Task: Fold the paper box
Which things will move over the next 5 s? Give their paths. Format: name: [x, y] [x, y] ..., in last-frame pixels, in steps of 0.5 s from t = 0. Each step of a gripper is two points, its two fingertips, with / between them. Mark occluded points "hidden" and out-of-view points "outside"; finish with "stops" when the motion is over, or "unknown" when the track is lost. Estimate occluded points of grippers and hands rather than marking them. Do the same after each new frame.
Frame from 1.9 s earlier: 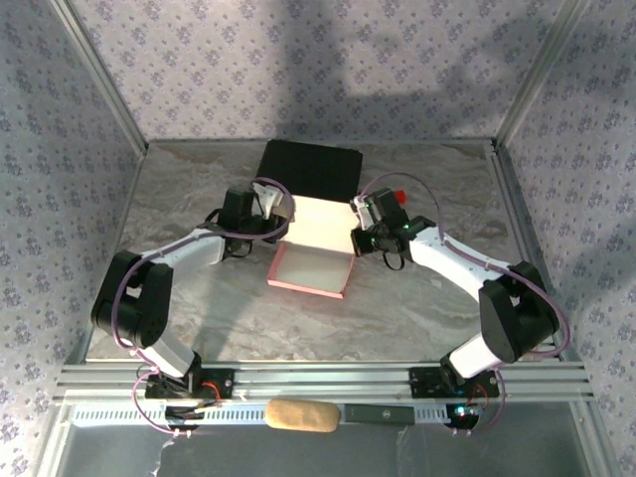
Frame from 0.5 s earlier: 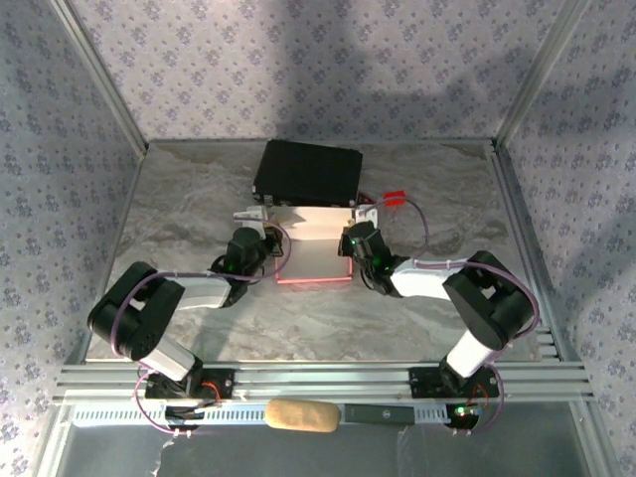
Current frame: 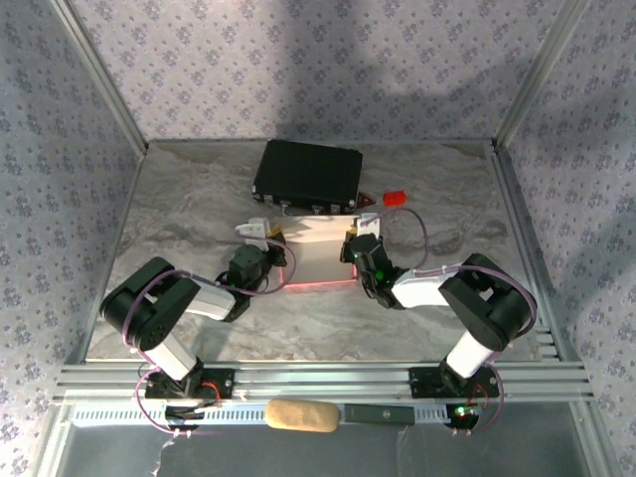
pink paper box: [316, 251] [321, 256] [325, 259] [327, 262] [330, 265] [333, 266] [337, 261] stops
robot's left gripper: [280, 231]/[280, 231] [283, 238]/[283, 238] [286, 242]/[286, 242] [289, 246]/[289, 246] [292, 248]/[292, 248] [296, 250]/[296, 250] stops
robot's right gripper: [351, 232]/[351, 232] [354, 236]/[354, 236] [356, 237]/[357, 237] [360, 244]/[363, 244] [356, 249]/[367, 250] [356, 252]/[372, 254] [362, 254]/[378, 263] [390, 196]/[410, 210] [375, 211]/[388, 223] [368, 217]/[378, 228] [364, 221]/[374, 232]

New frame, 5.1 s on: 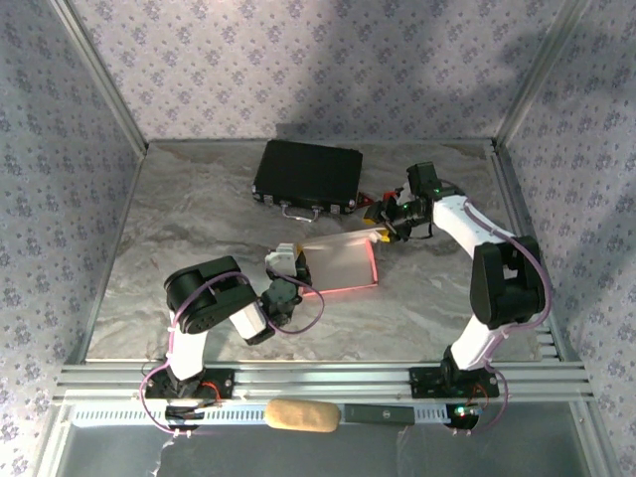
pink paper box: [338, 262] [337, 265] [336, 264] [332, 263] [330, 264] [329, 267] [329, 270] [329, 270] [327, 269] stops
robot's left gripper: [298, 248]/[298, 248] [297, 248]/[297, 248] [296, 248]/[296, 248] [293, 244]/[293, 244] [293, 242]/[293, 242] [293, 242]/[293, 242] [296, 242]/[296, 242] [299, 237]/[299, 237] [299, 237]/[299, 237] [294, 236]/[294, 236] [293, 235]/[293, 235]
robot's right gripper: [364, 222]/[373, 234] [364, 228]/[372, 240] [363, 229]/[369, 240] [361, 229]/[368, 239] [359, 236]/[366, 247] [357, 241]/[366, 255] [360, 243]/[370, 258] [364, 249]/[374, 264] [360, 252]/[368, 267] [359, 248]/[364, 261] [355, 247]/[361, 264]

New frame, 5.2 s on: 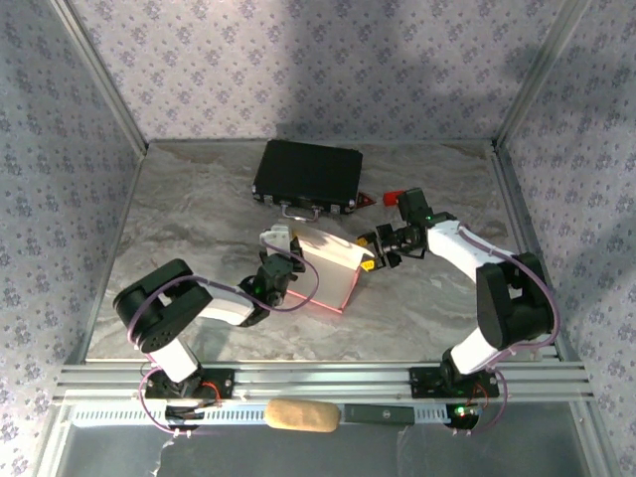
pink paper box: [322, 267] [319, 261] [317, 256] [315, 257] [314, 265] [314, 274] [316, 282] [317, 279] [317, 273] [317, 266] [323, 265]
robot's left gripper: [293, 236]/[293, 236] [285, 235]/[285, 235] [282, 236]/[282, 236] [279, 240]/[279, 240] [279, 245]/[285, 244] [278, 259]/[293, 257] [278, 275]/[294, 273] [278, 293]/[292, 289] [287, 287]/[294, 286] [284, 255]/[291, 255] [287, 255]/[293, 255]
robot's right gripper: [355, 249]/[360, 263] [352, 243]/[353, 251] [349, 237]/[350, 245] [347, 240]/[347, 241] [348, 245]/[349, 246] [347, 251]/[347, 251] [346, 252]/[346, 253] [344, 257]/[344, 257] [355, 256]/[355, 257] [351, 236]/[353, 240] [359, 240]/[362, 247]

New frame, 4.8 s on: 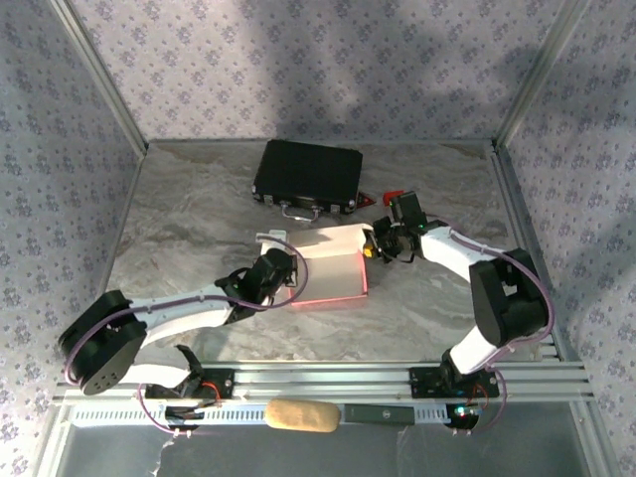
pink paper box: [324, 264] [322, 266] [329, 268] [322, 268] [312, 266] [308, 267] [311, 260] [325, 224] stops
robot's left gripper: [286, 256]/[292, 257] [288, 253]/[293, 253] [289, 253]/[291, 253] [291, 252]/[292, 252] [296, 257]/[297, 257] [275, 241]/[292, 240] [255, 202]/[278, 210] [256, 218]/[276, 229] [270, 194]/[287, 199] [284, 201]/[299, 204] [294, 212]/[297, 212]
robot's right gripper: [359, 240]/[363, 248] [356, 243]/[361, 254] [364, 241]/[370, 255] [361, 243]/[369, 261] [357, 252]/[363, 272] [387, 235]/[391, 249] [355, 215]/[376, 213] [354, 238]/[374, 230] [382, 220]/[400, 220] [392, 227]/[411, 228] [389, 231]/[407, 232]

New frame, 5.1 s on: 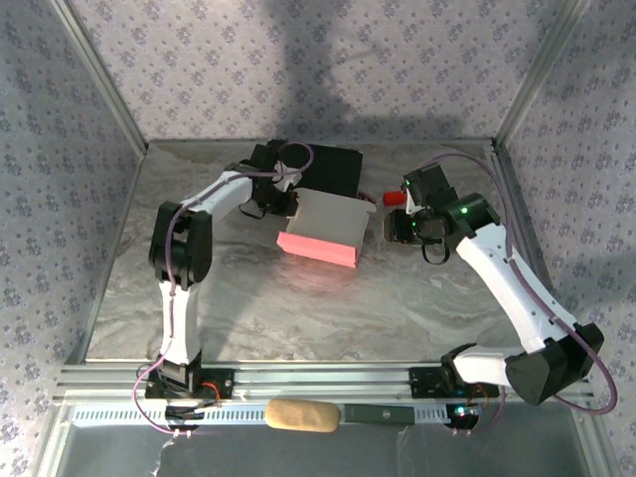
pink paper box: [325, 228] [321, 228] [318, 228] [315, 227] [313, 225] [310, 231] [306, 243] [305, 249] stops
robot's left gripper: [294, 212]/[294, 212] [276, 209]/[276, 209] [276, 214]/[276, 214] [277, 213]/[277, 213] [276, 210]/[276, 210] [271, 206]/[272, 206] [273, 218]/[273, 218] [274, 227]/[274, 227] [272, 231]/[273, 231] [277, 233]/[277, 233] [275, 253]/[279, 252]
robot's right gripper: [390, 231]/[407, 232] [391, 209]/[406, 209] [371, 199]/[389, 196] [352, 209]/[364, 204] [350, 195]/[351, 194] [346, 212]/[346, 212] [346, 231]/[346, 231] [345, 240]/[346, 240] [343, 234]/[343, 234] [347, 241]/[348, 241] [344, 255]/[345, 255]

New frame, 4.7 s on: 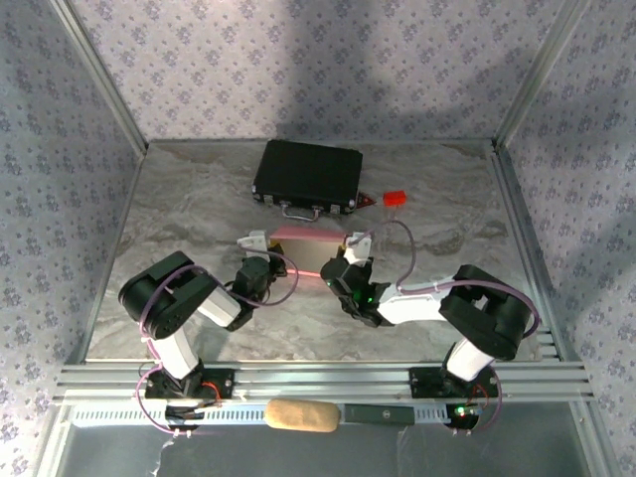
robot's left gripper: [277, 243]/[277, 243] [270, 256]/[281, 255] [259, 261]/[269, 258] [249, 231]/[261, 225] [270, 242]/[278, 238] [274, 248]/[278, 246] [274, 250]/[278, 249] [275, 250]/[279, 248] [275, 250]/[280, 248] [276, 254]/[278, 253] [277, 254]/[279, 253]
robot's right gripper: [346, 246]/[347, 246] [345, 256]/[346, 256] [346, 256]/[347, 256] [345, 255]/[346, 255] [345, 253]/[346, 253] [343, 257]/[351, 257] [347, 261]/[368, 261] [356, 217]/[369, 221] [343, 242]/[351, 243] [342, 244]/[347, 245] [344, 246]/[347, 246]

